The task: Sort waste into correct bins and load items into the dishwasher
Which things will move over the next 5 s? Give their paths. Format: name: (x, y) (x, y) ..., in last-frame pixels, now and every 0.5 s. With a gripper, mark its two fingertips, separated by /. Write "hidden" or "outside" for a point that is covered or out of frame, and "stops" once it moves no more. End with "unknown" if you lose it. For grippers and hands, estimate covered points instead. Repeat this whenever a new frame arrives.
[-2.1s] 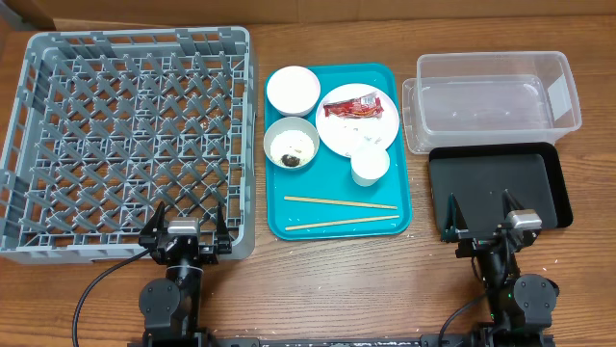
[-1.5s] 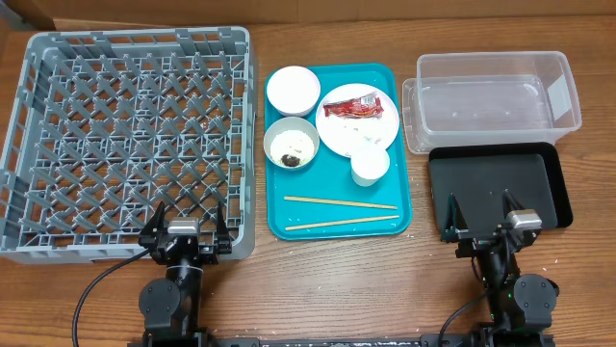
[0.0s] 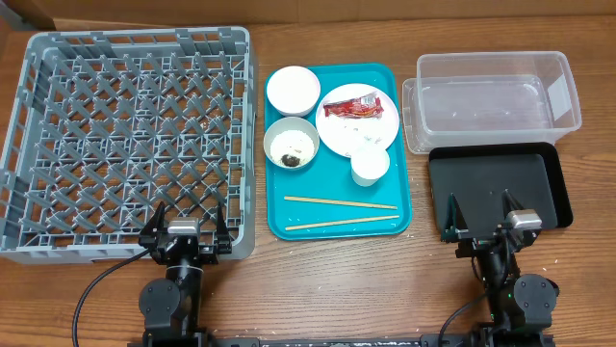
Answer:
robot's left gripper: (164, 205)/(217, 204) (164, 205)/(217, 204) (164, 205)/(217, 204) (164, 205)/(217, 204) (164, 205)/(217, 204) (164, 205)/(217, 204) (164, 205)/(217, 204) (162, 195)/(218, 197) (146, 180)/(208, 182) (158, 132)/(217, 141) (184, 60)/(242, 75)
robot's right gripper: (451, 195)/(502, 191) (451, 195)/(502, 191) (451, 195)/(502, 191) (451, 195)/(502, 191) (451, 195)/(502, 191) (451, 195)/(502, 191) (451, 195)/(502, 191) (454, 191)/(507, 186) (473, 186)/(536, 176) (480, 192)/(549, 179) (453, 111)/(512, 87)

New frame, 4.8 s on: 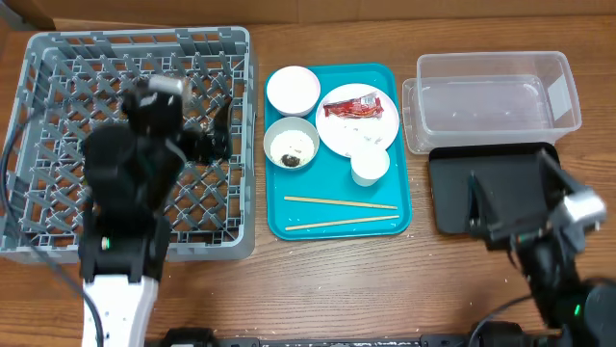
crumpled white napkin: (361, 131) (361, 131) (361, 131) (361, 131) (364, 131) (360, 137) (422, 83) (442, 120) stops
red snack wrapper: (353, 107) (353, 107) (353, 107) (353, 107) (361, 106) (370, 110) (364, 113) stops
robot's left gripper: (171, 85)/(230, 98) (192, 61)/(247, 75) (208, 89)/(256, 99) (204, 92)/(251, 101) stops
robot's right gripper: (469, 165)/(535, 144) (387, 42)/(434, 23) (328, 86)/(362, 72) (345, 115)/(378, 107) (358, 125)/(372, 123) (363, 122)/(363, 122) (443, 64)/(443, 64) (420, 75)/(441, 83) (360, 39)/(381, 46) (321, 73)/(364, 65) (353, 107)/(381, 99)

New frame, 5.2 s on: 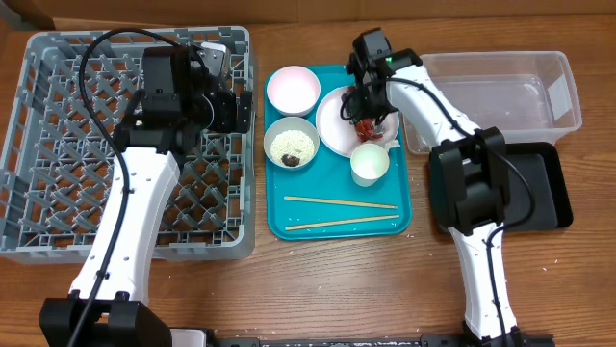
red snack wrapper: (364, 115) (372, 110) (443, 110) (464, 112) stops
robot's right gripper: (352, 119)/(376, 112) (369, 115)/(369, 115) (461, 83)/(480, 94) (438, 71)/(471, 88) (380, 120)/(403, 128) (385, 137)/(402, 144) (394, 145)/(394, 145) (396, 131)/(396, 131) (379, 125)/(404, 133) (368, 138)/(393, 140) (373, 144)/(389, 144)

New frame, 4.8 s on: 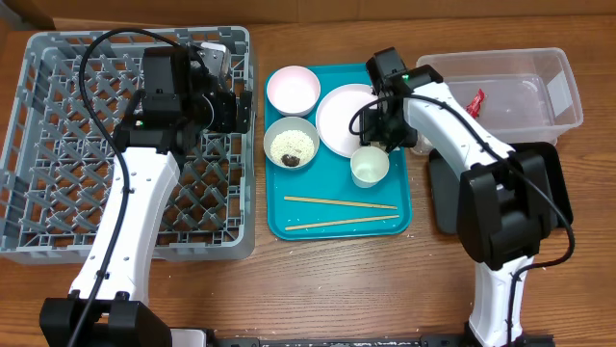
small white paper scrap: hidden hidden (380, 146) hidden hidden (382, 118) (417, 90) (440, 97) hidden hidden hidden
white cup: (370, 167) (371, 169) (371, 169) (371, 169) (372, 172) (374, 175) (374, 175) (374, 175) (374, 175) (366, 158) (352, 128)
robot's left gripper: (203, 92)/(251, 101) (203, 92)/(251, 101) (203, 92)/(251, 101) (203, 92)/(251, 101) (203, 92)/(251, 101) (203, 92)/(251, 101) (203, 92)/(251, 101) (203, 92)/(251, 101) (210, 92)/(257, 100) (215, 94)/(261, 100) (226, 95)/(251, 98)
robot's right gripper: (368, 143)/(394, 144) (381, 143)/(381, 143) (403, 93)/(407, 93) (364, 142)/(396, 143) (368, 147)/(393, 148) (384, 142)/(385, 142) (426, 80)/(427, 80) (456, 79)/(479, 87) (414, 94)/(442, 102) (380, 158)/(404, 163) (391, 178)/(391, 178)

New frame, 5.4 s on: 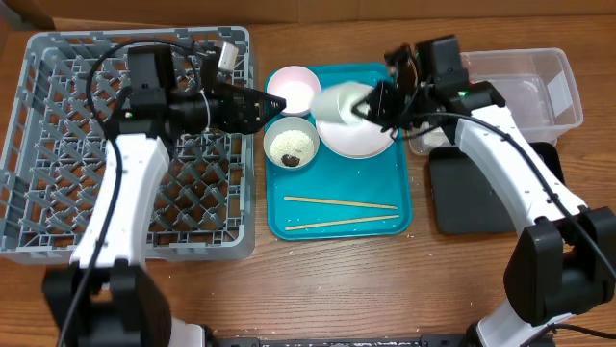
white cup: (341, 104) (311, 105) (286, 105) (277, 101) (241, 79) (224, 108) (221, 170) (218, 207) stops
robot's left gripper: (258, 96)/(283, 102) (282, 111)/(281, 107) (285, 112)/(281, 104) (286, 111)/(284, 106) (264, 89)/(262, 86) (198, 140)/(215, 126) (183, 210)/(211, 198) (200, 211)/(227, 202) (189, 207)/(233, 192) (189, 131)/(234, 116) (252, 110)/(289, 111)
robot's right gripper: (352, 109)/(353, 110) (317, 100)/(317, 100) (298, 109)/(298, 109) (295, 109)/(295, 109) (304, 105)/(325, 115) (337, 113)/(364, 127) (335, 129)/(369, 139) (336, 132)/(369, 141) (312, 142)/(342, 143) (314, 134)/(339, 137) (353, 121)/(389, 133)

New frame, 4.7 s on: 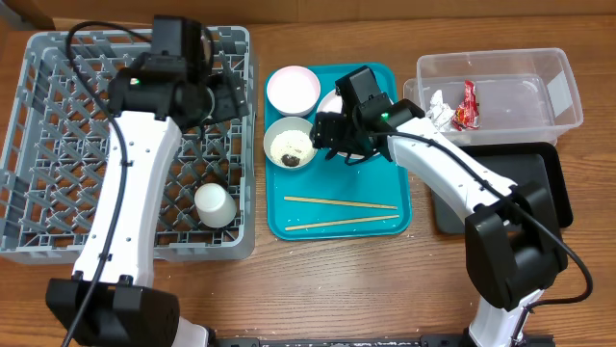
grey bowl with rice and food scraps: (292, 143) (292, 143) (292, 143) (292, 143) (292, 143) (312, 147) (336, 170) (381, 163) (428, 160) (485, 174) (488, 181)
white plate: (357, 120) (357, 120) (357, 120) (358, 120) (358, 120) (361, 107) stops
robot's left gripper: (202, 110)/(244, 99) (258, 120)/(291, 122) (147, 69)/(200, 55) (127, 75)/(179, 58) stops
robot's right gripper: (314, 138)/(346, 143) (365, 96)/(396, 107) (280, 116)/(307, 119) (269, 105)/(290, 107) (266, 124)/(286, 128) (288, 150)/(294, 151) (313, 171)/(313, 171) (333, 157)/(334, 157) (395, 152)/(395, 152) (450, 166)/(450, 166) (457, 173)/(457, 173)

